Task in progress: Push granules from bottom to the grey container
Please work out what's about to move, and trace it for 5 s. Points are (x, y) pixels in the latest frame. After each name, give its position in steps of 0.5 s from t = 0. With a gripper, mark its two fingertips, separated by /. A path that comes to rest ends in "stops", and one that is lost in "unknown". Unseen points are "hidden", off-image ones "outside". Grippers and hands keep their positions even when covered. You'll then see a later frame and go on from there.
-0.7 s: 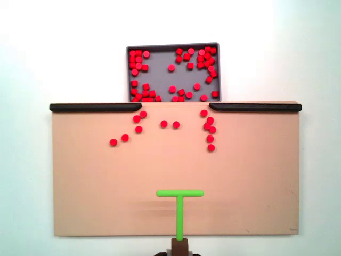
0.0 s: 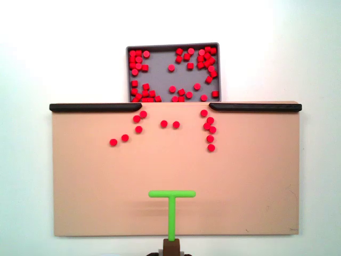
green T-shaped pusher with brown handle: (172, 221) (174, 220) (176, 220) (177, 220) (177, 220) (176, 218) (173, 213) (171, 208) (171, 196) (174, 185) (175, 181)
black robot gripper: (158, 253)/(185, 255) (160, 253)/(187, 255) (162, 253)/(190, 254) (164, 253)/(191, 254) (164, 253)/(191, 254) (163, 250)/(190, 251) (161, 242)/(187, 242) (159, 234)/(185, 234) (160, 219)/(184, 219) (163, 207)/(186, 207) (164, 202)/(187, 202)

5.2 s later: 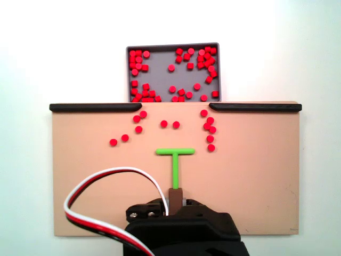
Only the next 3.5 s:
green T-shaped pusher with brown handle: (175, 180) (175, 174) (174, 163) (174, 144) (174, 121) (175, 111) (174, 123) (173, 176)
red cylindrical granule: (164, 124) (164, 124) (164, 124) (165, 110) (161, 89) stops
red cylindrical granule: (176, 125) (176, 125) (176, 125) (176, 110) (178, 66) stops
black robot gripper: (165, 199)/(187, 200) (164, 193)/(186, 194) (163, 182)/(185, 183) (164, 163)/(186, 164) (164, 139)/(186, 139) (165, 130)/(187, 130) (163, 144)/(188, 144) (162, 202)/(188, 201)

